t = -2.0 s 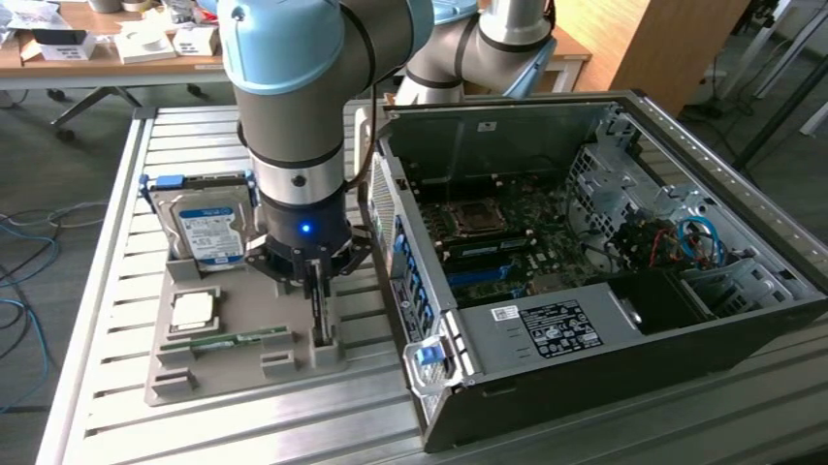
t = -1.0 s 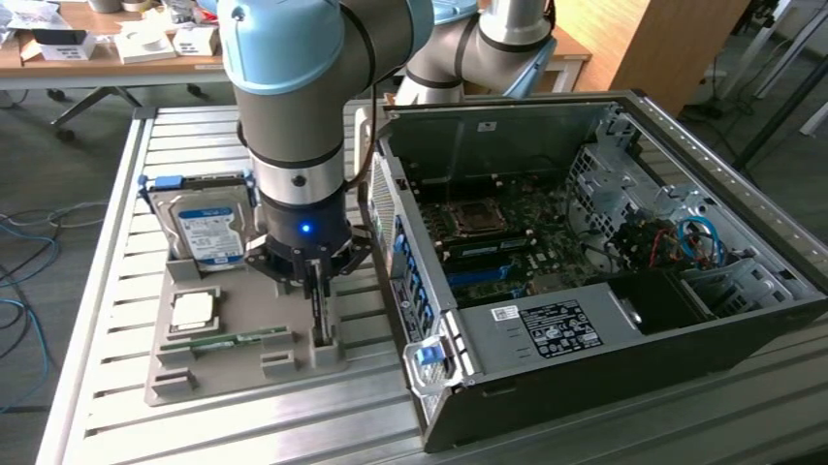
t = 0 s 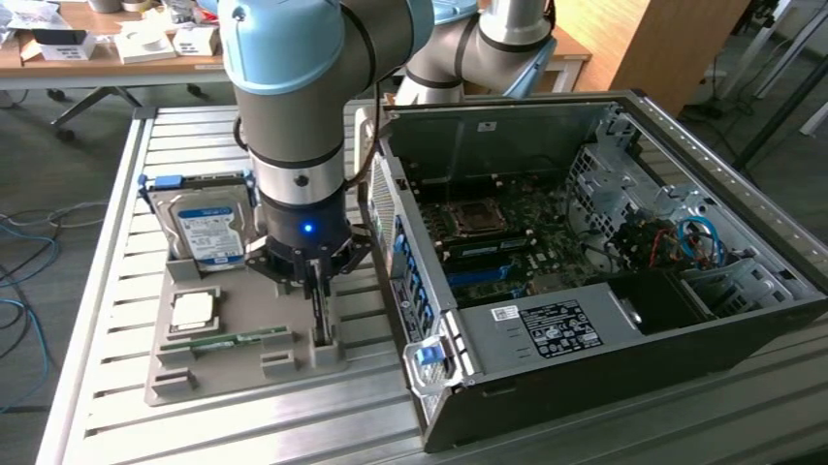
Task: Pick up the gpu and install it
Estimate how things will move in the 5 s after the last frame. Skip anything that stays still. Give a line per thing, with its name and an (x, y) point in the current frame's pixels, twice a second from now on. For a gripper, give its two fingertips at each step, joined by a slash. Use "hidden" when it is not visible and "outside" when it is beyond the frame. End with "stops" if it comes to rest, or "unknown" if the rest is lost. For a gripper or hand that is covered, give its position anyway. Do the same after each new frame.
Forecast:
graphics card: (318, 298) (318, 296) (318, 292) (317, 287) (316, 279) (315, 271) (314, 263) (313, 253) (312, 242) (312, 231) (312, 218)
gripper: (324, 289)/(310, 292) (324, 288)/(310, 290) (324, 283)/(309, 285) (323, 278)/(309, 280) (323, 272)/(308, 274) (322, 264)/(307, 266) (321, 254)/(306, 256) (321, 245)/(305, 247) (320, 233)/(303, 235) (319, 223)/(302, 225) (318, 211)/(301, 213)

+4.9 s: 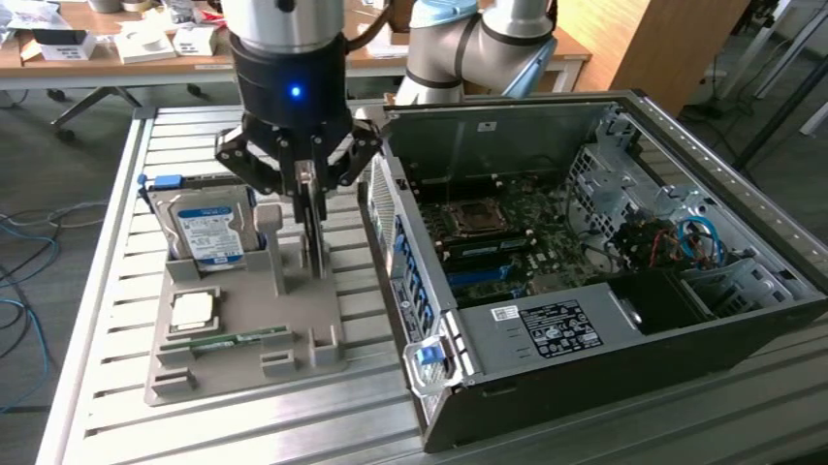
graphics card: (312, 221) (311, 209) (310, 197) (309, 185) (308, 178) (308, 170) (307, 163) (307, 159) (308, 159) (321, 158) (339, 157)
gripper: (319, 213)/(301, 215) (318, 201)/(300, 203) (317, 189)/(298, 191) (316, 177)/(297, 179) (315, 167)/(296, 169) (314, 160)/(295, 162) (314, 154)/(294, 156) (314, 153)/(294, 154) (316, 152)/(296, 154) (327, 151)/(307, 153) (344, 150)/(325, 151)

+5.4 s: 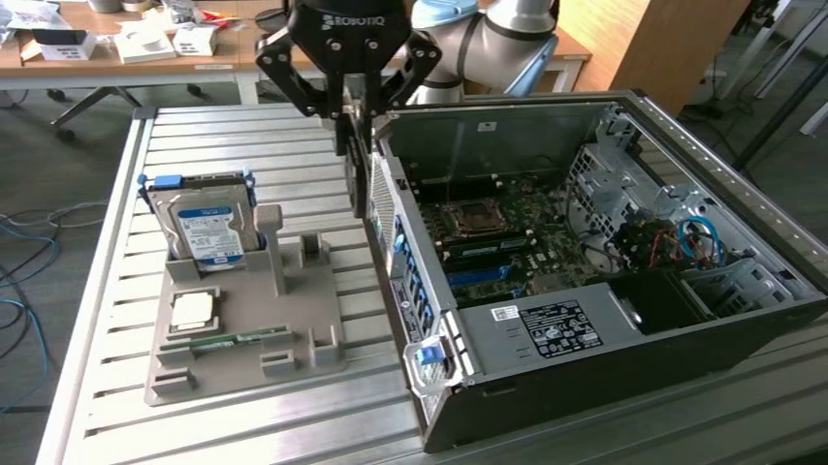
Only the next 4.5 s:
graphics card: (356, 155) (382, 154) (405, 153) (427, 151) (447, 149) (467, 147) (485, 146) (503, 144) (520, 143) (536, 141)
gripper: (361, 148)/(342, 149) (387, 145)/(369, 147) (408, 143)/(390, 145) (429, 141)/(412, 142) (451, 139)/(434, 140) (470, 137)/(453, 138) (488, 135)/(472, 136) (506, 133)/(490, 134) (523, 131)/(507, 132) (540, 129)/(525, 130)

